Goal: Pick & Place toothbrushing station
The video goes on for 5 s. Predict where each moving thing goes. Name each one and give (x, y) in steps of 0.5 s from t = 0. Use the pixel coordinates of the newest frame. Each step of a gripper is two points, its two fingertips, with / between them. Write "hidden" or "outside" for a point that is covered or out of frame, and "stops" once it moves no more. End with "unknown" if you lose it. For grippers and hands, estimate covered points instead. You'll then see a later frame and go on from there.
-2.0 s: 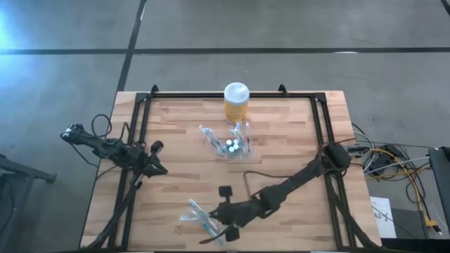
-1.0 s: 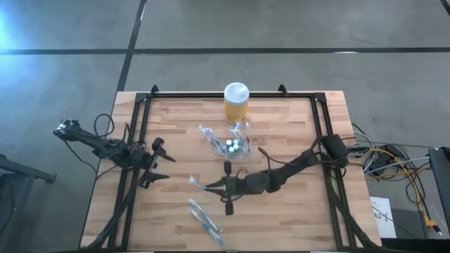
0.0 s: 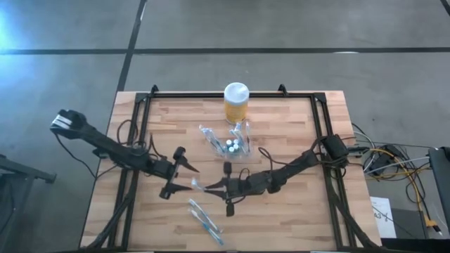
wrapped gray toothbrush: (205, 190) (204, 184) (204, 183) (202, 180) (183, 175) (168, 170) (165, 167) (165, 166) (166, 164) (180, 163) (195, 157)
robot's left gripper: (197, 171)/(192, 188) (205, 169)/(201, 186) (205, 169)/(202, 184) (203, 179)/(203, 181) (183, 175)/(183, 177) (167, 167)/(166, 169) (167, 168)/(166, 169) (166, 168)/(166, 169) (168, 165)/(167, 167) (179, 166)/(178, 167) (196, 158)/(195, 159)
robot's right gripper: (205, 190)/(205, 189) (205, 183)/(205, 183) (206, 183)/(206, 182) (206, 184)/(206, 182) (207, 191)/(208, 182) (229, 178)/(229, 177) (264, 150)/(264, 150) (278, 148)/(278, 148) stops

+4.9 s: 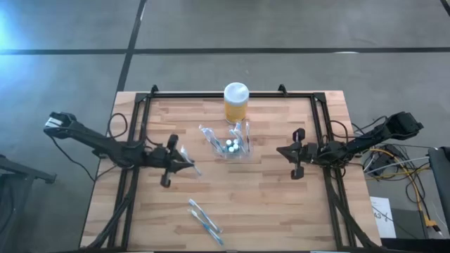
wrapped gray toothbrush: (191, 162) (212, 140) (216, 140) stops
robot's left gripper: (192, 161)/(191, 163) (213, 138)/(214, 139) (218, 138)/(218, 139) (219, 142)/(220, 143) (218, 142)/(220, 146) (207, 150)/(209, 155) (178, 156)/(176, 162) (165, 162)/(165, 162) (172, 163)/(172, 163) stops
robot's right gripper: (276, 149)/(276, 149) (277, 148)/(277, 148) (277, 148)/(277, 148) (277, 148)/(277, 148) (277, 149)/(277, 148) (275, 154)/(275, 154) (256, 161)/(256, 160) (242, 172)/(242, 172) (231, 181)/(231, 181) (215, 195)/(215, 195) (197, 214)/(200, 208)

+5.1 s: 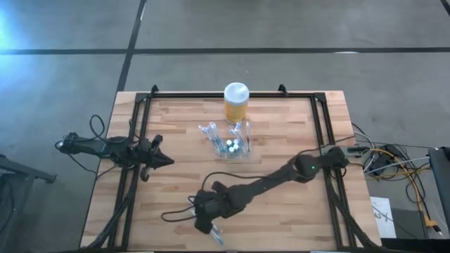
wrapped blue toothbrush: (205, 216) (205, 216) (206, 216) (208, 215) (211, 213) (213, 210) (229, 204) (261, 189) (284, 167) (280, 162) (280, 157)
robot's left gripper: (173, 161)/(173, 162) (173, 162)/(173, 162) (173, 160)/(173, 161) (173, 160)/(173, 161) (173, 159)/(172, 159) (170, 156)/(170, 156) (171, 157)/(171, 157) (172, 153)/(172, 153) (172, 151)/(172, 151) (166, 149)/(166, 149) (164, 147)/(164, 148)
robot's right gripper: (199, 212)/(202, 205) (202, 211)/(206, 203) (200, 214)/(204, 205) (210, 211)/(213, 202) (230, 201)/(232, 194) (229, 202)/(229, 202) (221, 208)/(221, 208) (257, 190)/(257, 190) (274, 161)/(274, 161) (275, 161)/(275, 161) (282, 156)/(282, 156)

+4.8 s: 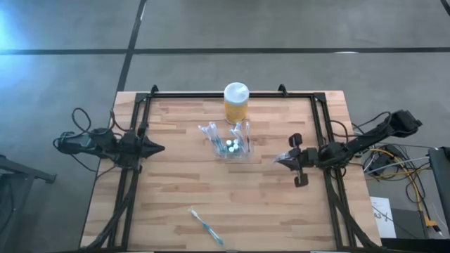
wrapped blue toothbrush: (277, 160) (283, 153) (290, 146) (274, 148) (252, 144) (245, 140) stops
robot's right gripper: (276, 159)/(276, 159) (283, 153)/(283, 153) (288, 147)/(288, 147) (275, 146)/(275, 146) (247, 143)/(247, 142) (245, 139)/(245, 139) (244, 143)/(244, 143) (244, 145)/(244, 145) (244, 144)/(245, 142) (248, 143)/(250, 136) (244, 156)/(244, 152)

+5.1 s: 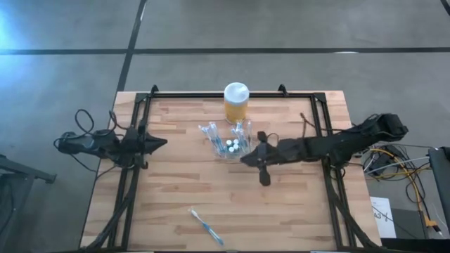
wrapped teal toothbrush: (207, 228) (207, 228) (207, 228) (207, 228) (207, 228) (211, 225) (218, 215) (212, 196) (220, 179) (241, 167) (237, 161)
robot's left gripper: (167, 142)/(167, 142) (166, 141)/(166, 141) (166, 138)/(166, 138) (168, 142)/(168, 142) (168, 143)/(169, 143) (168, 143)/(169, 143) (169, 143)/(169, 143) (169, 147)/(169, 147) (175, 156)/(174, 156) (178, 151)/(178, 152) (183, 152)/(183, 152)
robot's right gripper: (241, 160)/(241, 159) (222, 184)/(222, 184) (202, 214)/(202, 214) (199, 225)/(201, 219) (200, 224)/(205, 212) (202, 226)/(206, 213) (213, 209)/(215, 204) (207, 197)/(207, 196) (218, 176)/(218, 176) (238, 166)/(238, 166) (242, 164)/(242, 164)

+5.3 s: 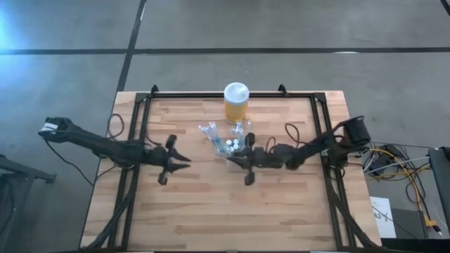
wrapped teal toothbrush: (227, 158) (217, 155) (218, 155) (218, 156) (216, 156) (202, 152) (183, 144) (171, 141) (176, 140) (196, 135) (214, 134)
robot's left gripper: (190, 160)/(190, 164) (207, 143)/(209, 158) (221, 147)/(222, 162) (222, 150)/(222, 158) (222, 157)/(222, 158) (200, 151)/(200, 152) (178, 140)/(178, 141) (177, 142)/(177, 143) (177, 144)/(177, 145) (198, 134)/(198, 135) (218, 132)/(219, 133)
robot's right gripper: (228, 158)/(228, 158) (217, 153)/(217, 152) (217, 154)/(217, 153) (217, 155)/(217, 154) (217, 158)/(217, 156) (240, 155)/(240, 148) (273, 144)/(273, 144) (285, 144)/(285, 144) stops

